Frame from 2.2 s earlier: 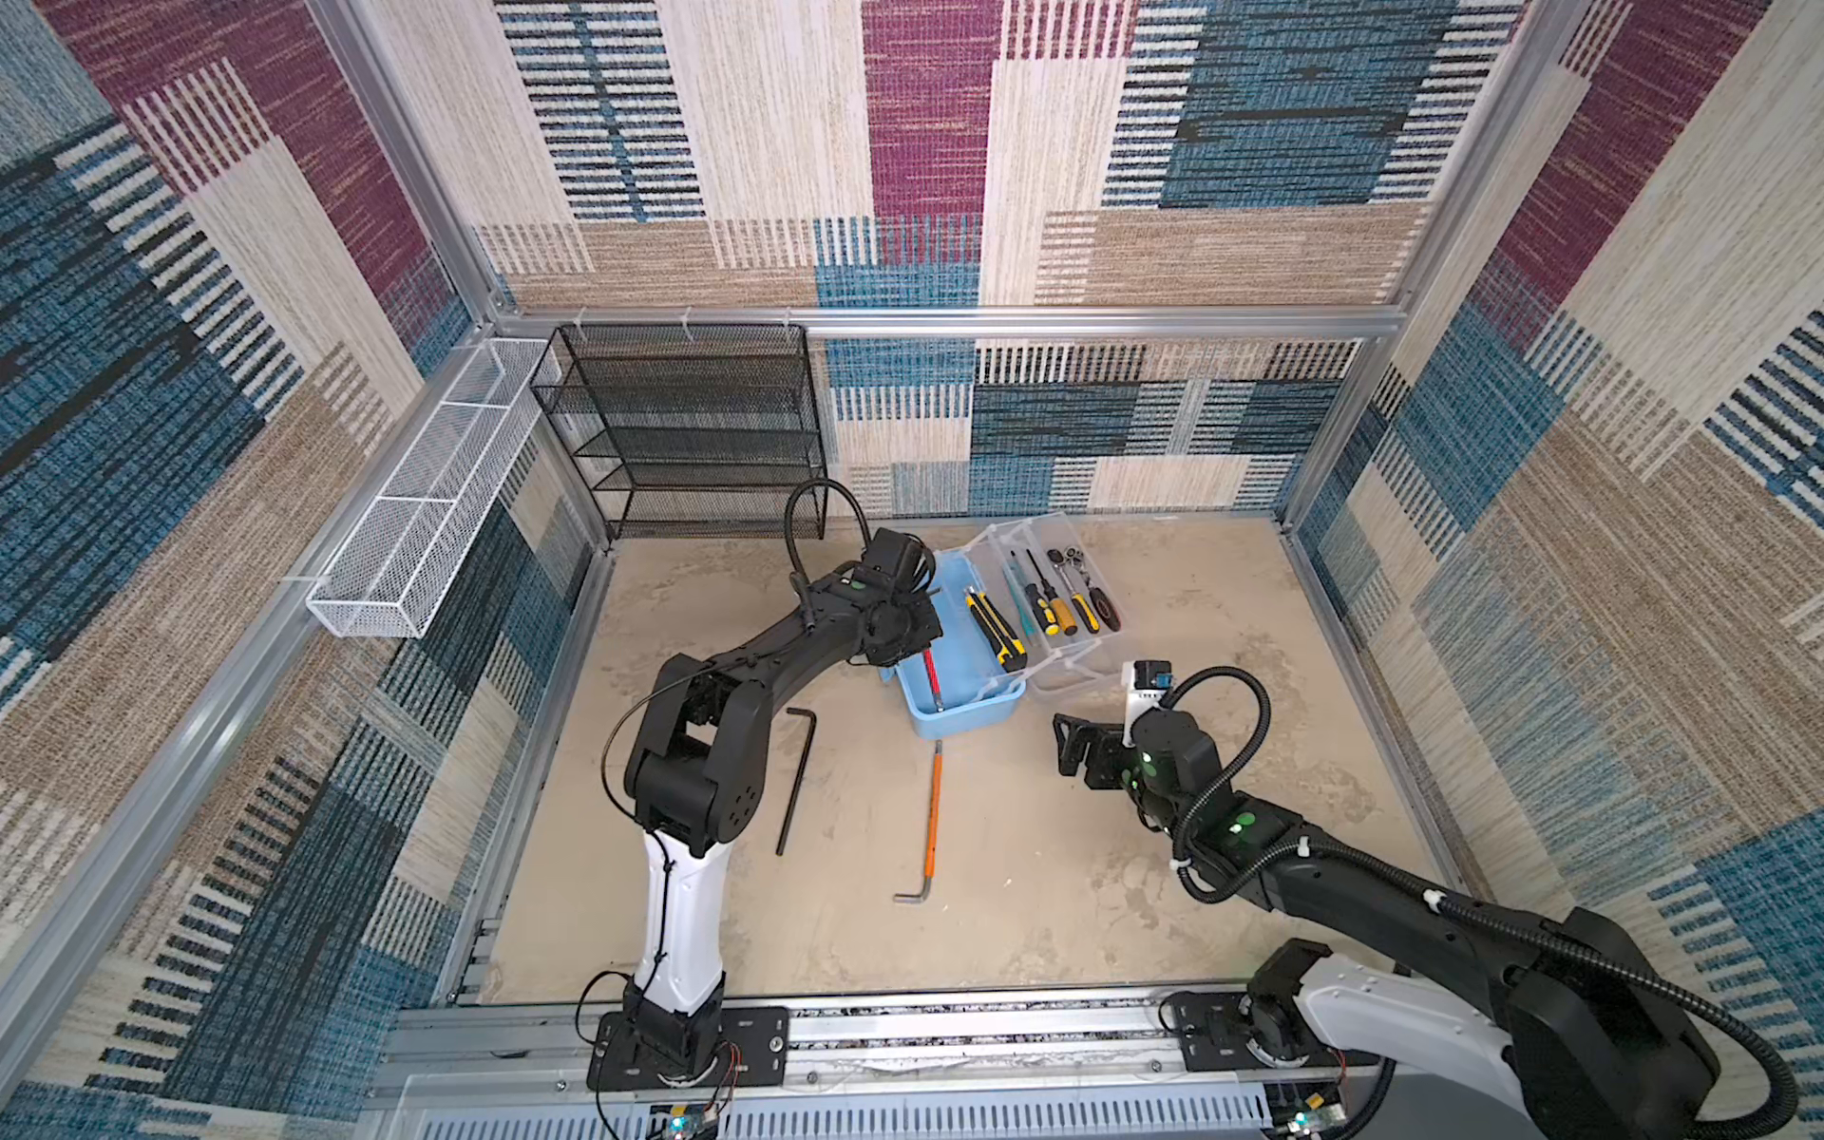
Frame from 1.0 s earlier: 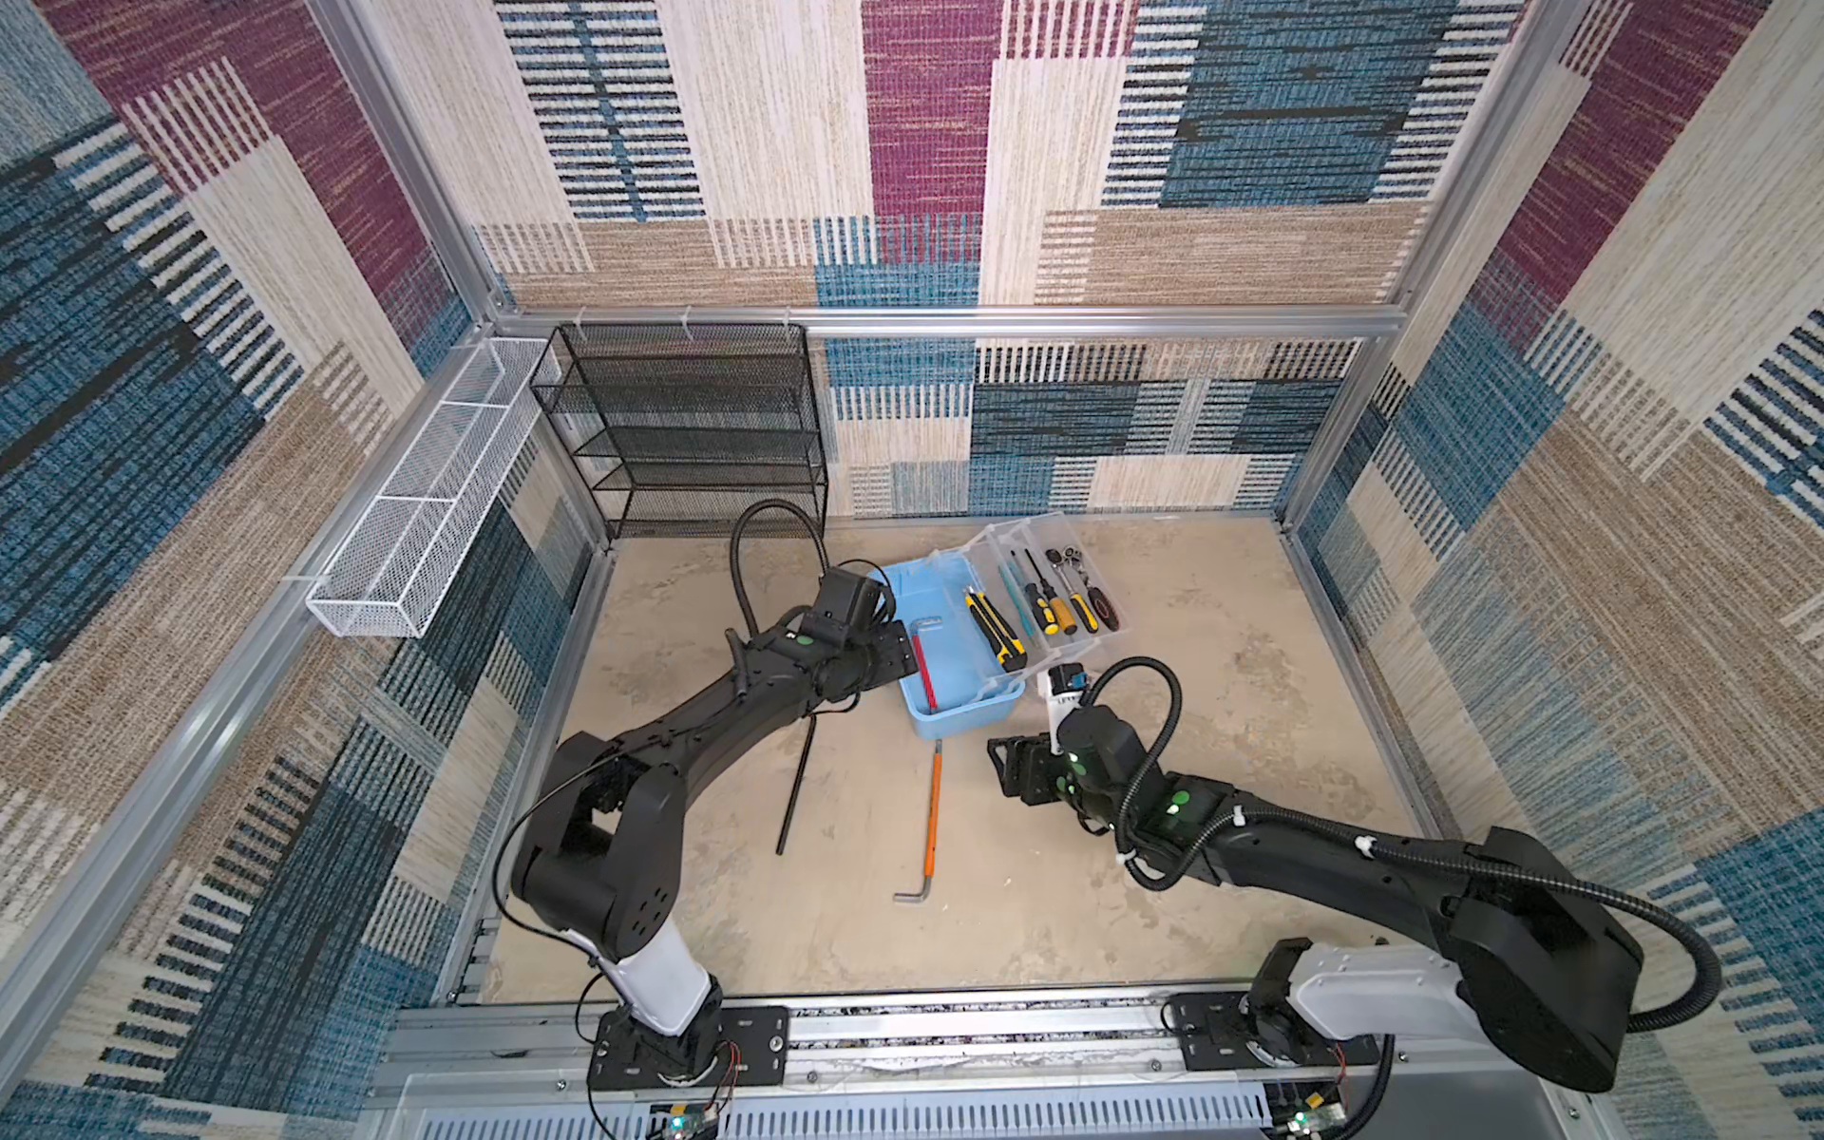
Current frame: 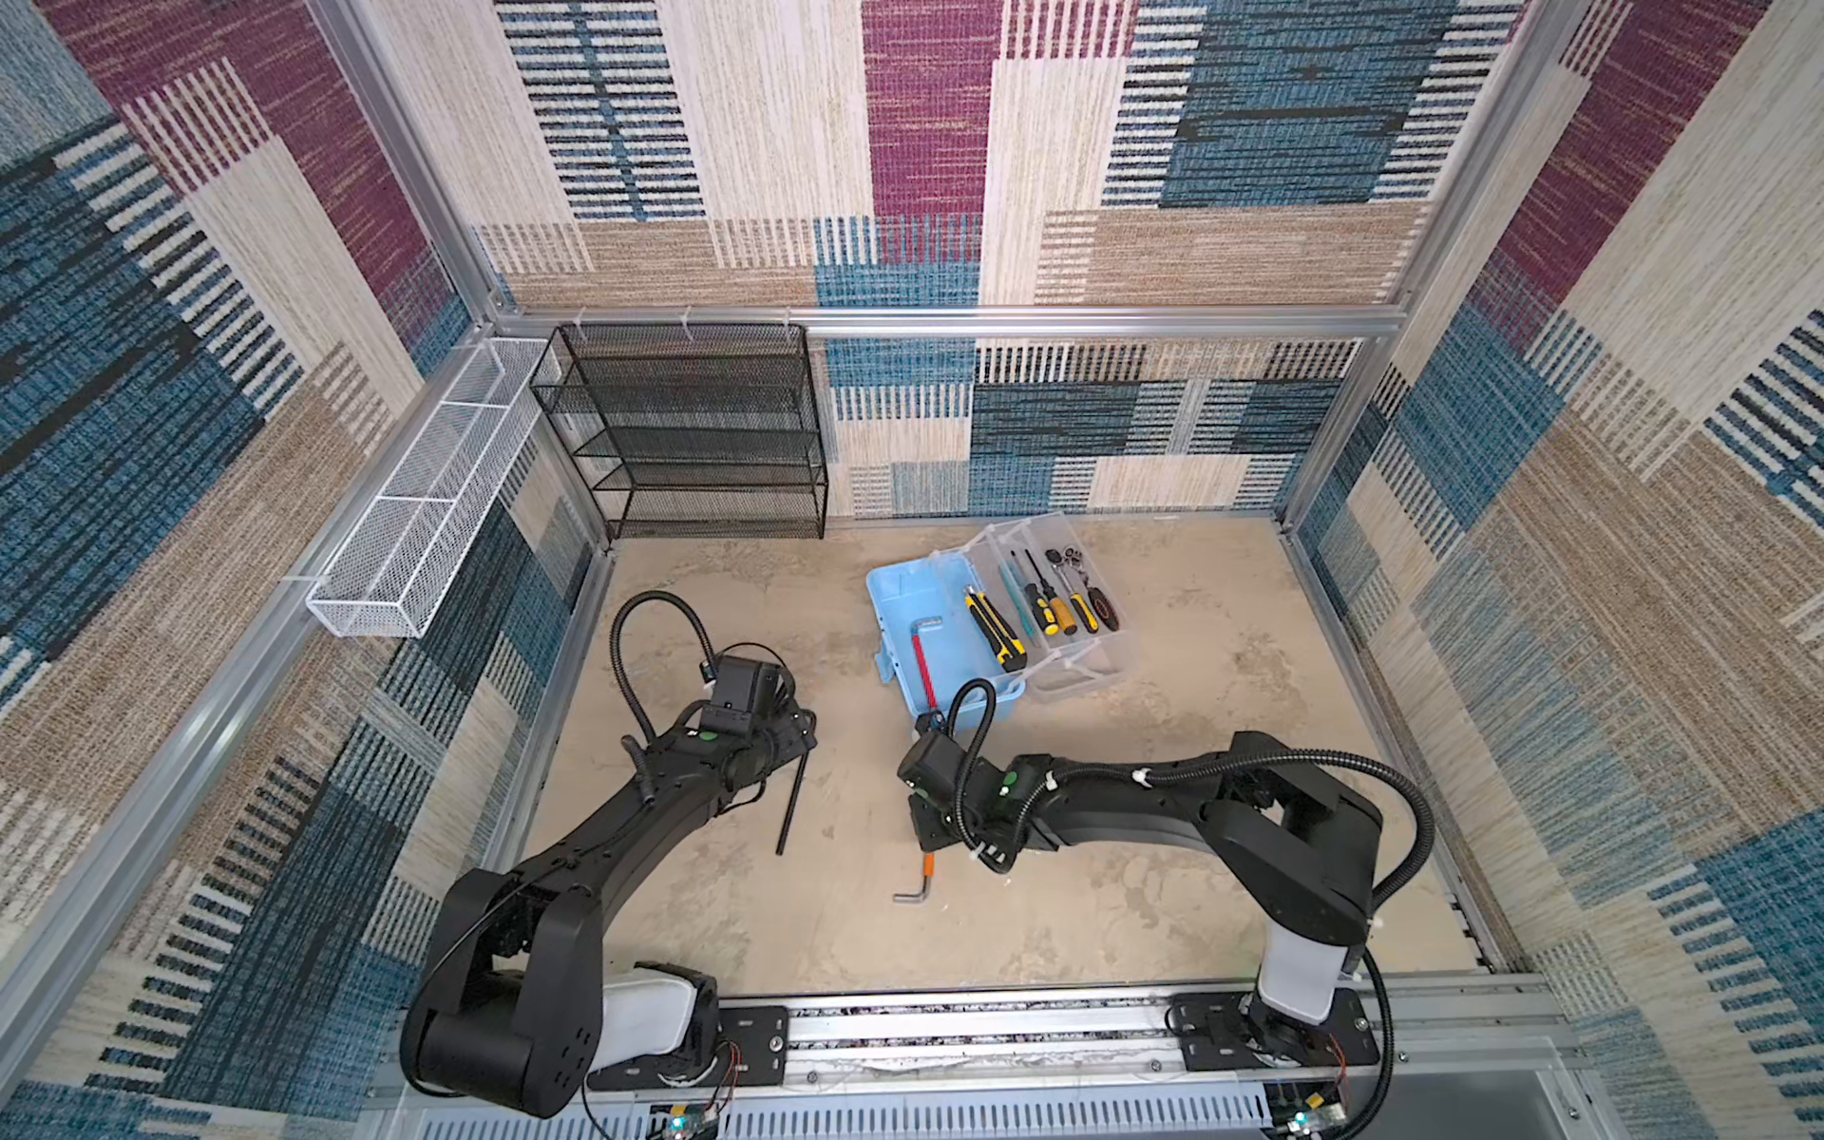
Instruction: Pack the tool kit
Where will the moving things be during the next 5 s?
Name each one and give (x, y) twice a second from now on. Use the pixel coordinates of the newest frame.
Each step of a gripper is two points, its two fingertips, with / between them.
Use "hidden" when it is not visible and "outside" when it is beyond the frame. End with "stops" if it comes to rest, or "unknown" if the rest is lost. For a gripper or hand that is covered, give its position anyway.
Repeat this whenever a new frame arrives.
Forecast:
orange hex key: (929, 826) (934, 825) (935, 816) (929, 771) (936, 693) (930, 626) (932, 639) (940, 653) (963, 653) stops
robot's left gripper: (748, 755)/(799, 726) (735, 767)/(785, 737) (733, 773)/(782, 748) (743, 783)/(790, 762) (753, 781)/(799, 761) (759, 782)/(802, 763) (763, 779)/(803, 762) (782, 773)/(804, 764) (796, 771)/(815, 766) stops
robot's right gripper: (921, 816)/(940, 810) (924, 816)/(931, 812) (921, 801)/(927, 797) (911, 757)/(918, 753) (930, 664)/(936, 661) (919, 602)/(926, 599) (924, 628)/(930, 625) (924, 642)/(933, 639) (911, 625)/(935, 616) (919, 599)/(947, 591) (983, 595)/(1013, 588)

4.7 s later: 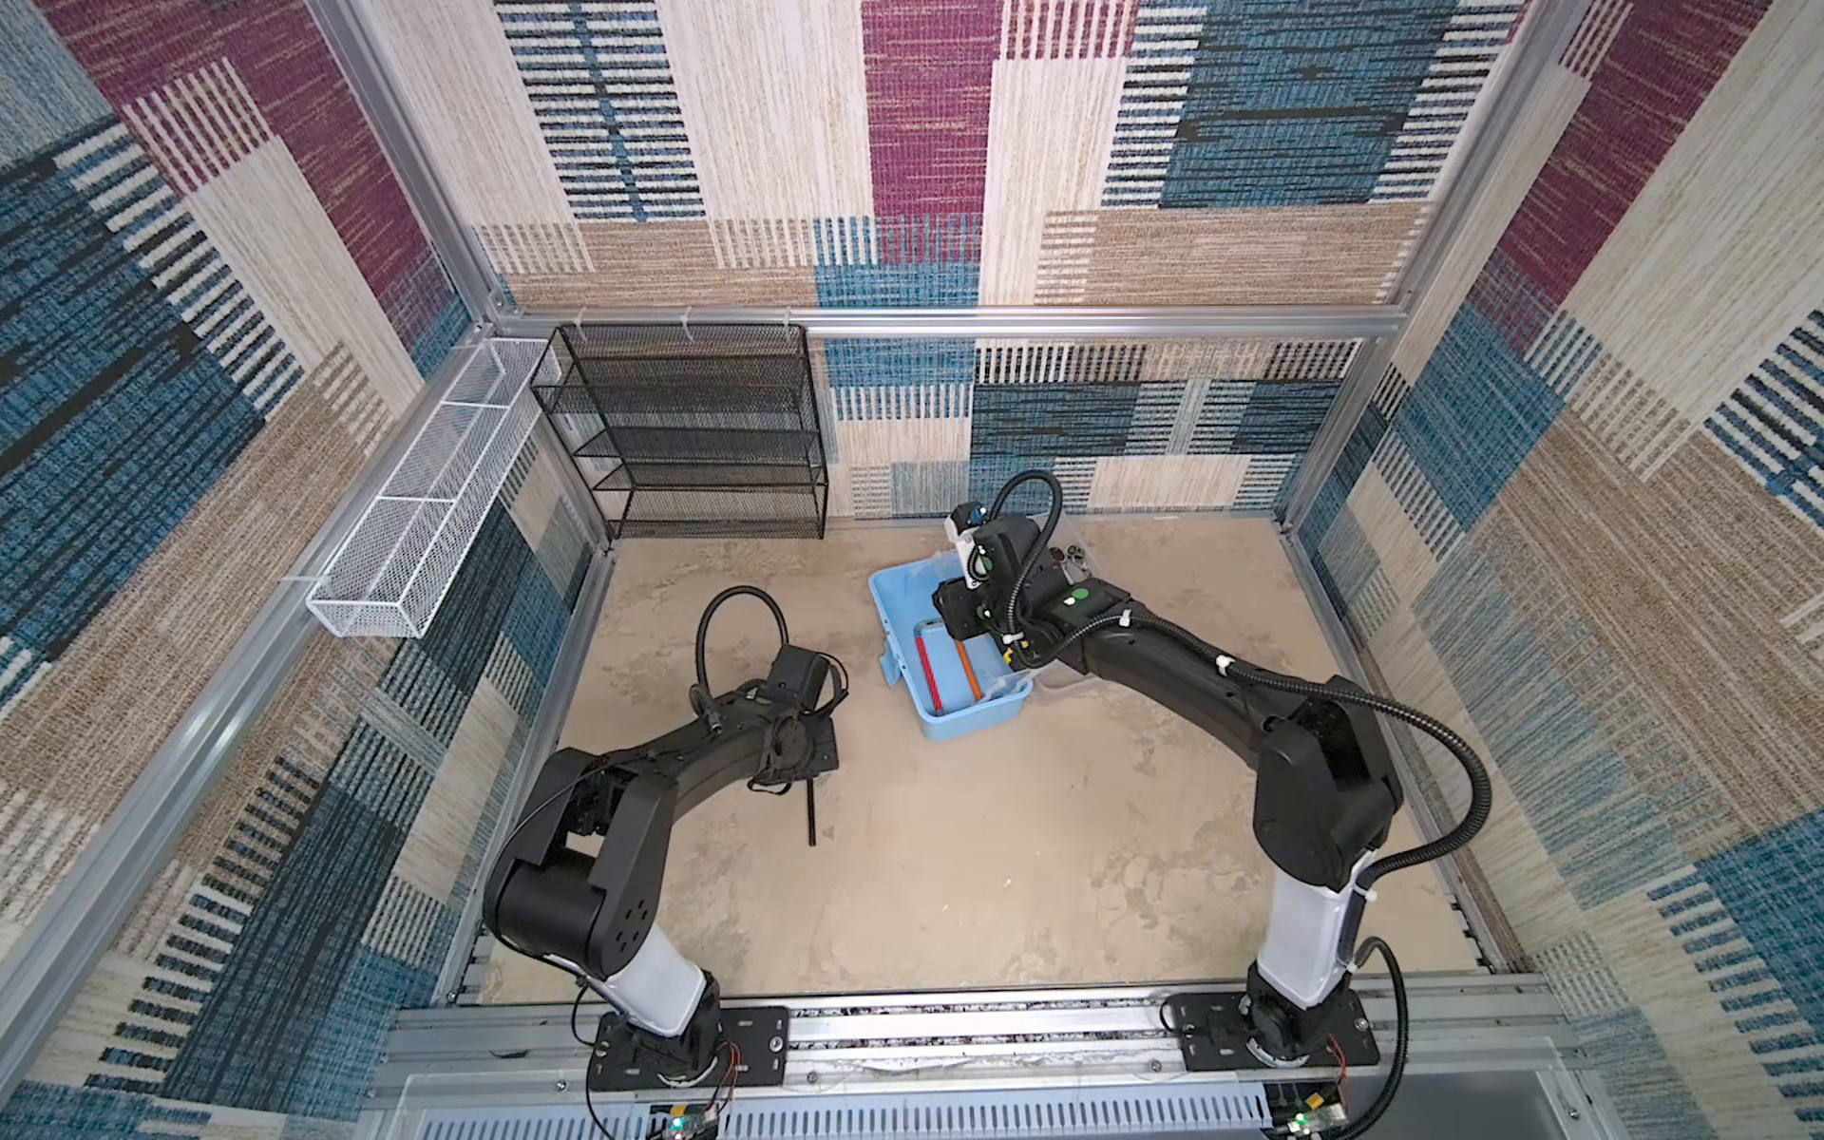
black hex key: (809, 775) (815, 775) (824, 727) (858, 675) (885, 662) (912, 649) (925, 648) (928, 653) stops
robot's left gripper: (809, 764)/(811, 764) (813, 763)/(818, 762) (821, 709)/(826, 708) (857, 657)/(861, 656) (897, 628)/(901, 627) (920, 623)/(925, 621) (925, 640)/(929, 638) (927, 648)/(931, 646) (931, 652)/(954, 644) (925, 653)/(952, 644) (916, 676)/(943, 669)
robot's right gripper: (937, 597)/(965, 589) (1012, 587)/(1050, 581) (1072, 596)/(1129, 594) (1117, 612)/(1175, 616) (1122, 636)/(1180, 643) (1130, 643)/(1189, 652) (1131, 644)/(1191, 654) (1129, 644)/(1185, 653) (1135, 640)/(1190, 650) (1130, 611)/(1181, 617) (1114, 599)/(1160, 603)

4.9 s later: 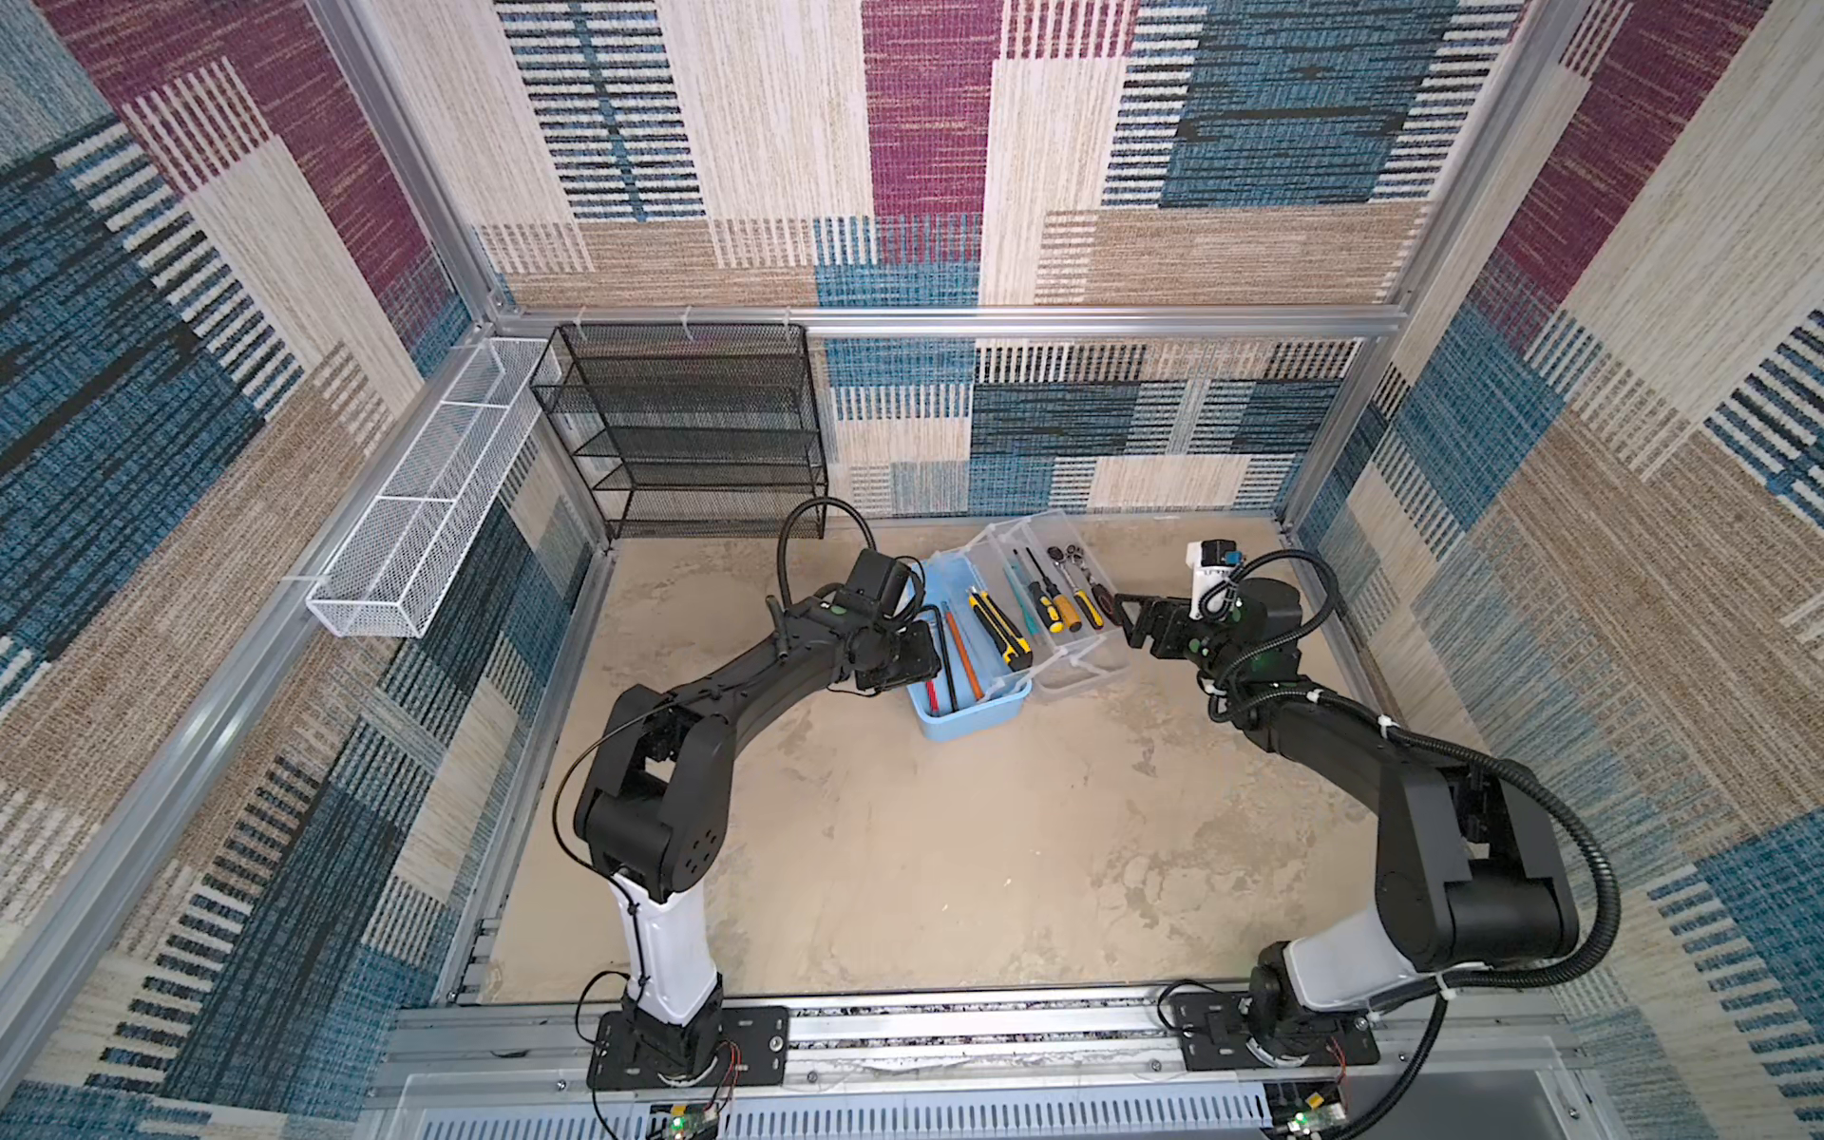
orange hex key: (963, 653) (963, 653) (963, 653) (963, 653) (940, 659) (935, 661) (937, 664) (952, 684) (964, 696) stops
black hex key: (940, 658) (940, 658) (940, 658) (940, 658) (922, 663) (918, 664) (920, 666) (939, 683) (950, 693) stops
blue toolbox with clear lid: (992, 630) (992, 630) (992, 630) (992, 630) (978, 637) (975, 638) (977, 641) (994, 659) (1004, 667) stops
robot's left gripper: (912, 673)/(939, 666) (928, 682)/(951, 676) (917, 684)/(941, 678) (915, 683)/(941, 677) (881, 701)/(910, 695) (863, 697)/(895, 691) (871, 712)/(892, 709) (890, 729)/(898, 729) (900, 741)/(912, 740) (908, 750)/(922, 747) (915, 753)/(929, 750)
robot's right gripper: (1117, 598)/(1165, 602) (1099, 593)/(1137, 597) (1091, 594)/(1122, 598) (1088, 591)/(1117, 594) (1086, 593)/(1114, 595) (1084, 595)/(1112, 598) (1085, 597)/(1112, 599) (1073, 596)/(1098, 598) (1075, 600)/(1102, 606) (1092, 604)/(1126, 614) (1093, 612)/(1118, 619)

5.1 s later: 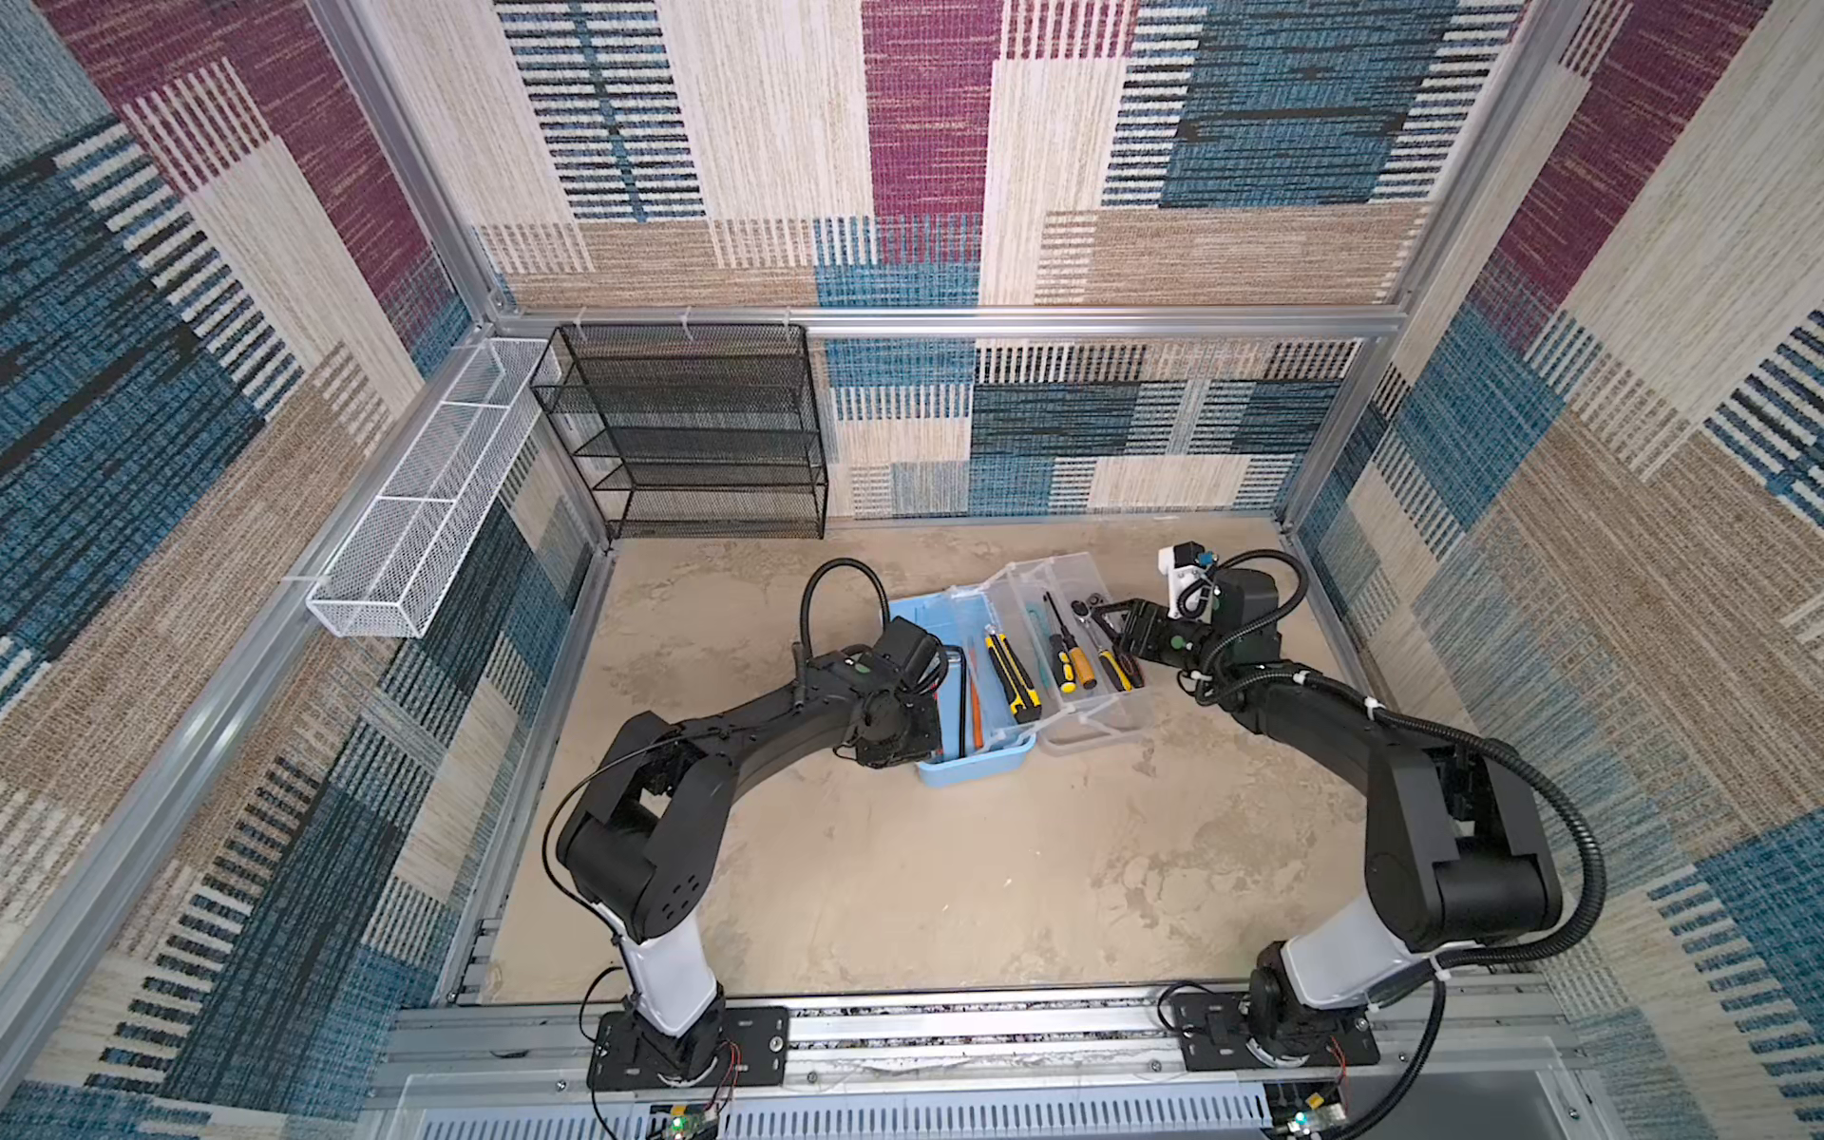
robot's left gripper: (916, 753)/(929, 750) (917, 753)/(930, 750) (917, 752)/(931, 750) (913, 750)/(929, 746) (881, 717)/(918, 708) (906, 631)/(945, 623) (936, 621)/(970, 614) (952, 625)/(978, 620) stops
robot's right gripper: (1093, 612)/(1118, 619) (1093, 612)/(1115, 619) (1066, 607)/(1088, 613) (1046, 605)/(1070, 610) (1039, 607)/(1063, 612) (1036, 608)/(1061, 613) (1036, 609)/(1061, 613) (1035, 609)/(1060, 613) (1031, 598)/(1065, 602) (1048, 573)/(1095, 575) (1119, 583)/(1174, 593)

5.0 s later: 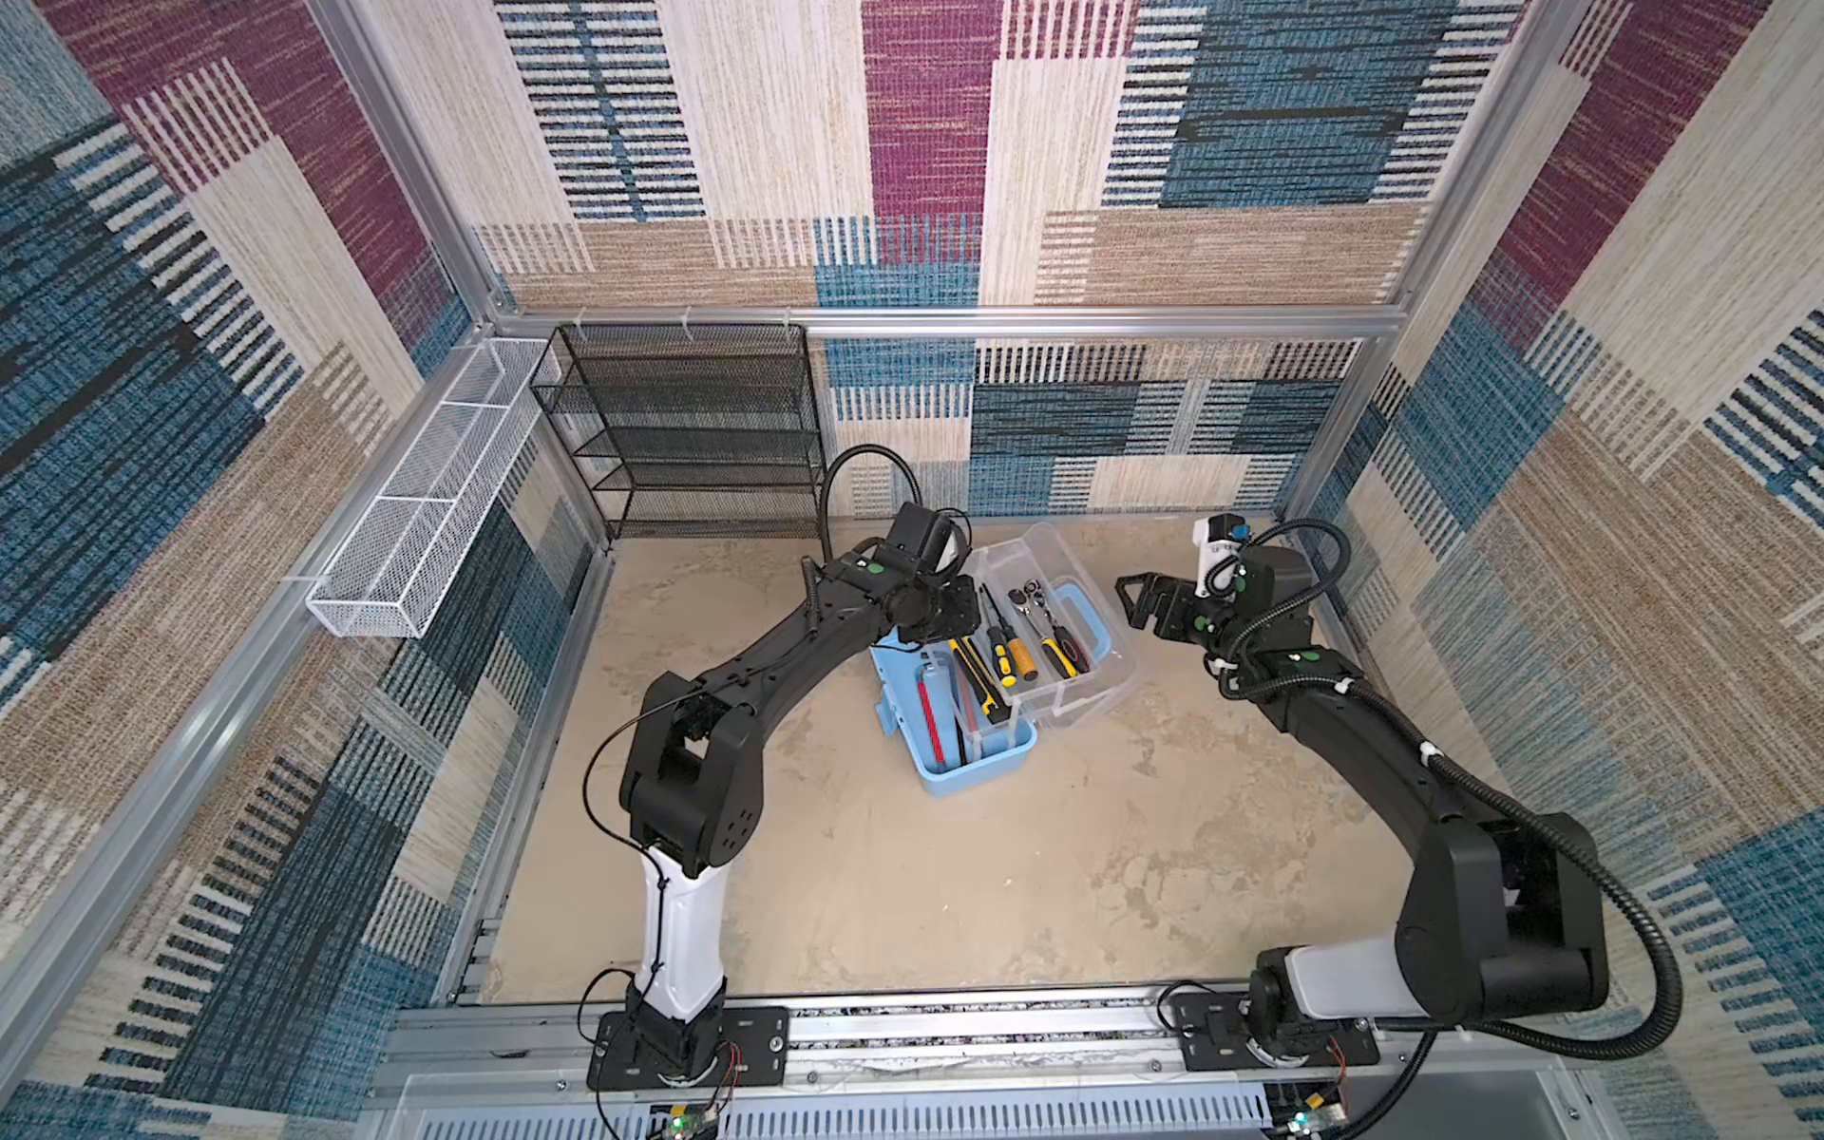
blue toolbox with clear lid: (995, 658) (995, 655) (977, 658) (958, 678) (961, 681) (992, 675) (1000, 675) stops
robot's left gripper: (960, 626)/(976, 623) (955, 627)/(971, 624) (936, 642)/(958, 637) (883, 662)/(913, 655) (864, 692)/(893, 685) (918, 695)/(946, 690) (896, 716)/(940, 711) (876, 732)/(943, 736) (887, 741)/(953, 764) (898, 734)/(961, 763) (901, 723)/(966, 746)
robot's right gripper: (1119, 583)/(1174, 593) (1109, 615)/(1143, 630) (1045, 619)/(1068, 624) (1008, 615)/(1037, 613) (990, 619)/(1024, 615) (987, 634)/(1035, 622) (992, 649)/(1039, 625) (994, 650)/(1035, 627) (996, 653)/(1037, 630) stops

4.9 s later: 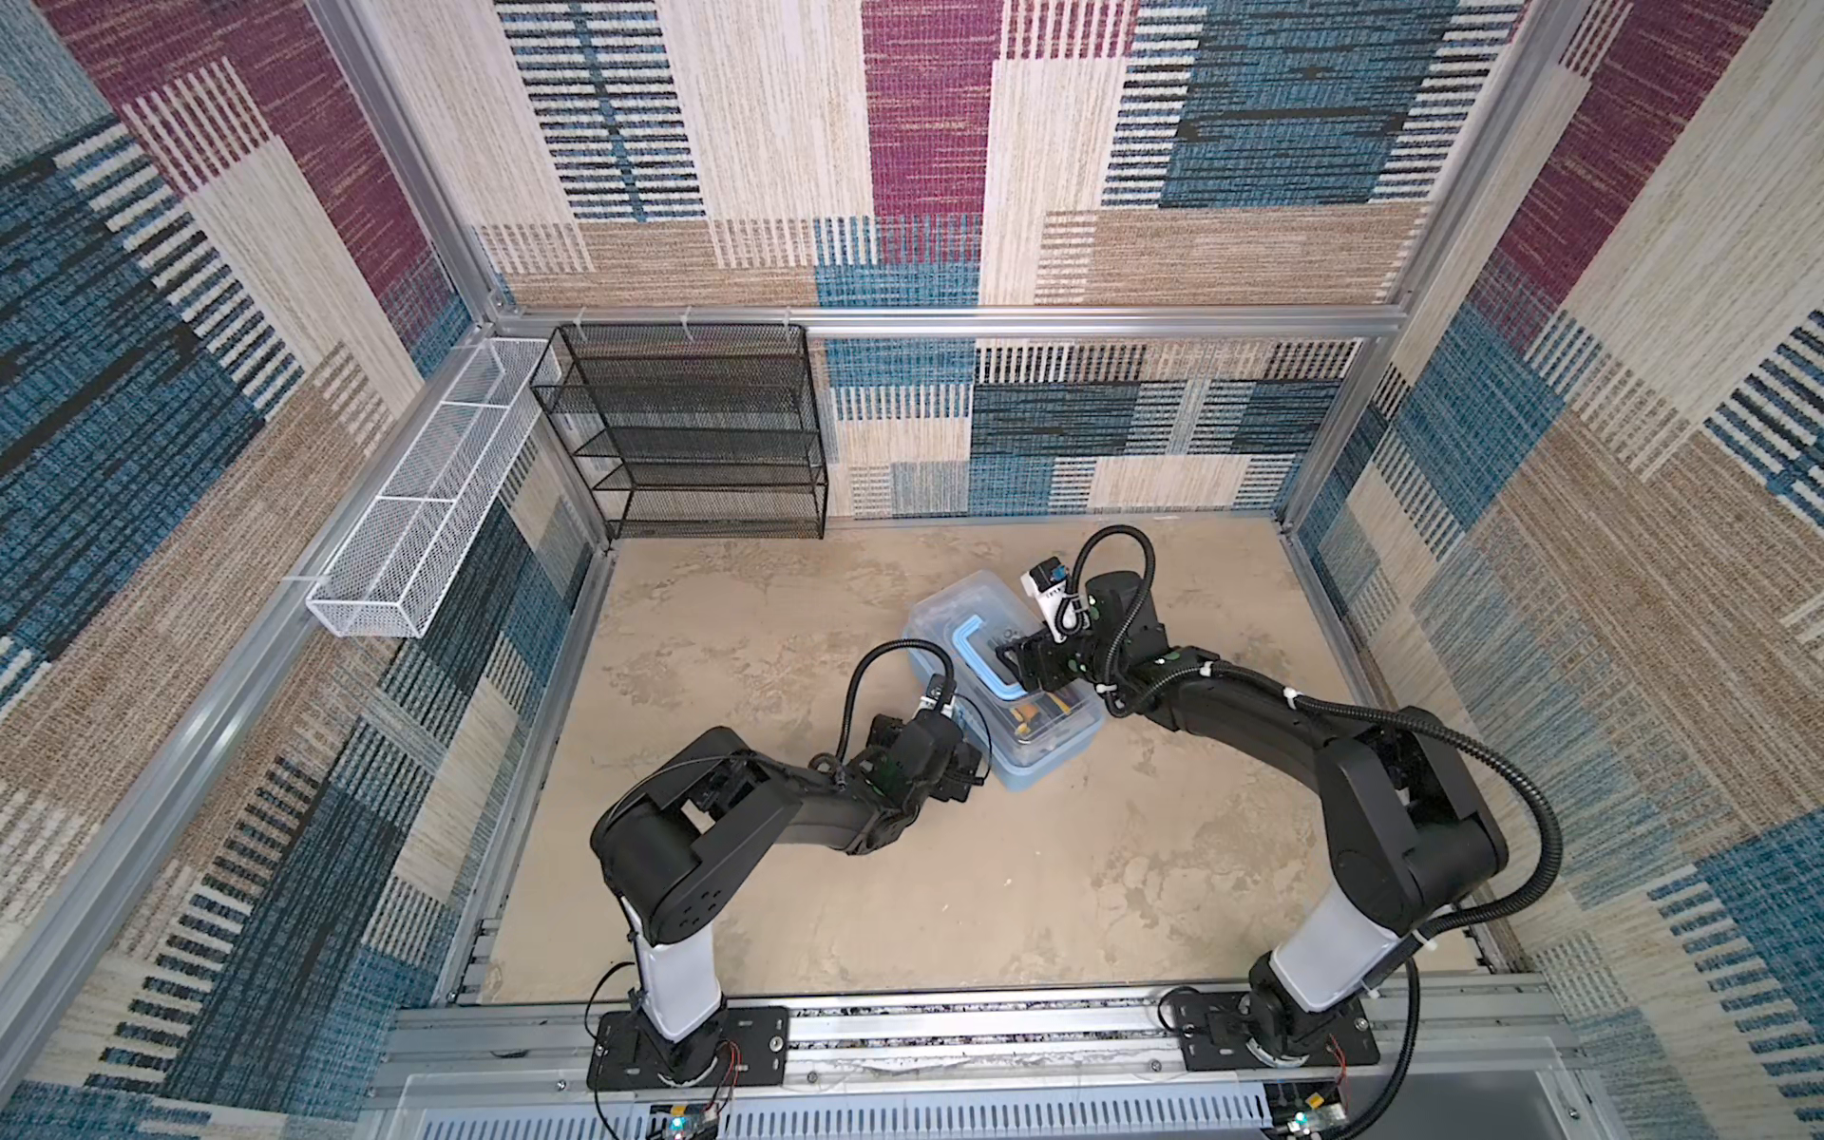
robot's left gripper: (902, 725)/(966, 749) (896, 714)/(961, 733) (895, 697)/(958, 714) (887, 696)/(951, 715) (875, 690)/(940, 708) (867, 695)/(933, 712) (862, 701)/(928, 717) (855, 706)/(922, 721) (871, 711)/(935, 730) (914, 736)/(973, 760) (910, 717)/(970, 735)

